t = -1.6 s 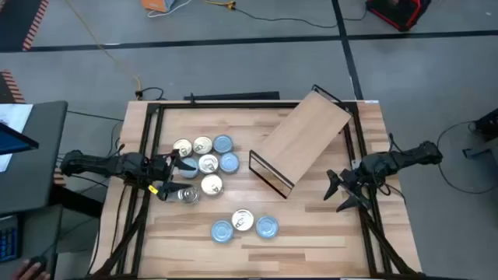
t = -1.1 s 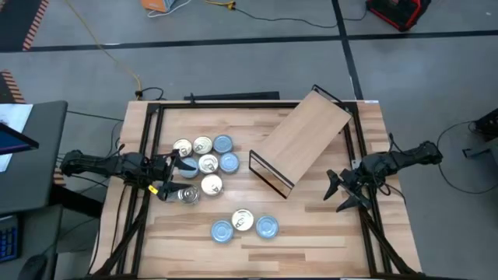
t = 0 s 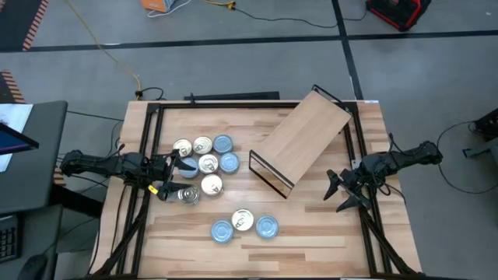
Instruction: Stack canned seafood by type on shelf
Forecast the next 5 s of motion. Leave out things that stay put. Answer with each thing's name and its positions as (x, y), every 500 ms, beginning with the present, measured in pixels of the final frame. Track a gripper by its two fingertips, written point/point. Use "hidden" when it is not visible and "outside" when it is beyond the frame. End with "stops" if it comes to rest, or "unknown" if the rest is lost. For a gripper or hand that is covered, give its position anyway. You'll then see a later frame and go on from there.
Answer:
robot's left gripper: (196, 173)/(192, 188) (196, 173)/(192, 188) (194, 161)/(191, 176) (190, 148)/(191, 162) (187, 141)/(189, 155) (199, 141)/(203, 156) (213, 152)/(214, 169) (212, 162)/(213, 179) (218, 163)/(219, 180) (230, 167)/(229, 184) (235, 173)/(233, 190)
robot's right gripper: (336, 212)/(324, 200) (336, 212)/(324, 200) (338, 213)/(326, 202) (337, 212)/(324, 199) (347, 203)/(331, 189) (319, 197)/(311, 182) (301, 208)/(297, 191) (283, 233)/(283, 215) (276, 232)/(280, 216) (283, 231)/(289, 216) (287, 229)/(293, 214)

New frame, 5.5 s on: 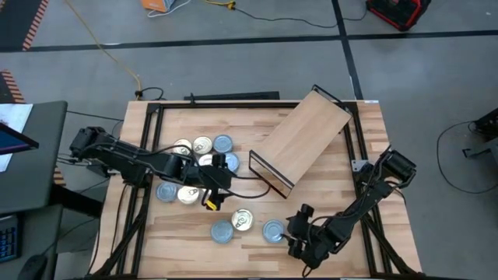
blue-lidded seafood can: (273, 231) (275, 229) (293, 229) (292, 223) (290, 227) (289, 230) (289, 229) (289, 229) hidden hidden (289, 229)
robot's left gripper: (237, 176)/(235, 193) (237, 180)/(235, 197) (237, 181)/(235, 197) (238, 179)/(237, 196) (239, 184)/(237, 201) (240, 212)/(235, 228) (245, 209)/(240, 226) (238, 216)/(233, 232) (238, 213)/(232, 230) stops
robot's right gripper: (282, 234)/(287, 219) (287, 229)/(294, 215) (295, 220)/(304, 208) (301, 219)/(311, 207) (297, 235)/(305, 220) (295, 239)/(302, 224) (292, 238)/(295, 220) (289, 241)/(289, 219) (288, 240)/(284, 218) (292, 240)/(284, 221) (294, 237)/(285, 222)

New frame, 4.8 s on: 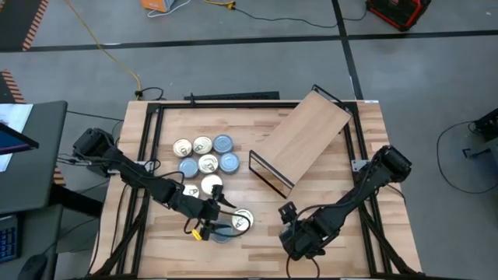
blue-lidded seafood can: (289, 229) (289, 229) (291, 229) (295, 200) (299, 170) (305, 147) (315, 135) (324, 122) stops
robot's left gripper: (236, 209)/(232, 226) (236, 209)/(231, 226) (236, 209)/(231, 226) (241, 206)/(237, 224) (242, 201)/(239, 219) (245, 198)/(241, 215) (254, 180)/(250, 197) (249, 180)/(246, 197) (247, 171)/(245, 188) (237, 175)/(233, 192) (236, 182)/(232, 199)
robot's right gripper: (293, 239)/(284, 222) (294, 237)/(286, 221) (295, 233)/(290, 225) (295, 223)/(293, 213) (301, 176)/(303, 166) (311, 147)/(315, 140) (322, 125)/(328, 124) (325, 120)/(332, 120) (327, 115)/(338, 116) (329, 115)/(340, 113) (318, 140)/(324, 132)

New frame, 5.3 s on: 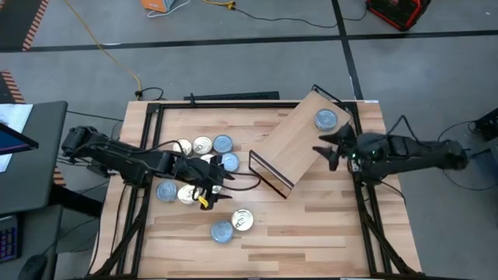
silver pull-tab seafood can: (243, 220) (243, 220) (243, 220) (243, 220) (243, 220) (243, 220) (246, 222) (254, 227) stops
robot's left gripper: (235, 181)/(232, 197) (230, 196)/(225, 213) (231, 206)/(227, 222) (236, 207)/(232, 224) (232, 206)/(230, 222) (233, 199)/(231, 215) (232, 206)/(229, 222) (234, 209)/(231, 226) (236, 217)/(231, 234) (240, 216)/(235, 233) (249, 224)/(238, 237)
robot's right gripper: (312, 149)/(318, 138) (292, 182)/(296, 167) (274, 218)/(278, 201) (256, 234)/(261, 218) (250, 228)/(256, 213) (248, 225)/(253, 211) (256, 226)/(261, 211) (260, 227)/(265, 213) (262, 230)/(268, 216) (262, 230)/(268, 215) (268, 236)/(273, 221)

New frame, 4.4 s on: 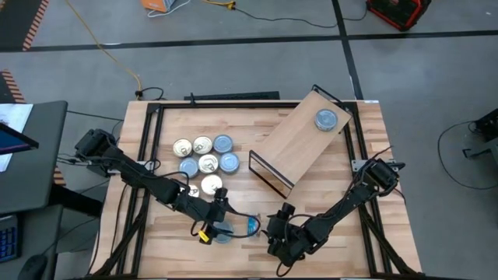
silver pull-tab seafood can: (254, 226) (254, 226) (254, 226) (254, 226) (253, 225) (252, 222) (251, 219) (250, 217) hidden (285, 187) (294, 147)
robot's left gripper: (238, 215)/(233, 232) (247, 223)/(238, 238) (257, 227)/(244, 236) (258, 226)/(245, 235) (257, 232)/(243, 237) (261, 231)/(246, 235) (258, 221)/(242, 223) (251, 215)/(242, 216) (261, 211)/(253, 216) (287, 178)/(280, 186) (296, 141)/(290, 150)
robot's right gripper: (262, 230)/(268, 216) (266, 234)/(272, 220) (285, 242)/(291, 227) (282, 235)/(289, 222) (280, 235)/(286, 222) (281, 238)/(288, 224) (281, 238)/(288, 224) (281, 237)/(288, 224) (288, 234)/(295, 220) (290, 232)/(297, 218) (305, 218)/(312, 204)

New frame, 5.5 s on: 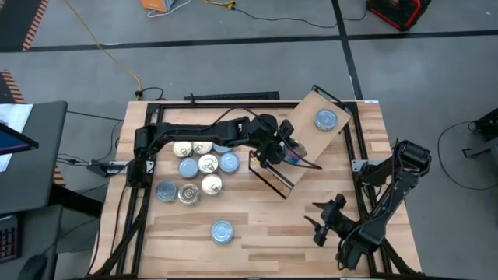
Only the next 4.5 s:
robot's left gripper: (296, 147)/(290, 154) (295, 148)/(289, 157) (296, 150)/(288, 160) (295, 150)/(287, 161) (292, 151)/(284, 163) (287, 161)/(278, 174) (256, 200)/(247, 213) (235, 221)/(229, 236) (222, 210)/(222, 224) (220, 210)/(221, 217)
robot's right gripper: (305, 216)/(313, 202) (305, 214)/(313, 201) (304, 214)/(312, 201) (304, 214)/(312, 201) (304, 214)/(312, 201) (305, 214)/(313, 201) (299, 220)/(307, 206) (293, 232)/(299, 217) stops

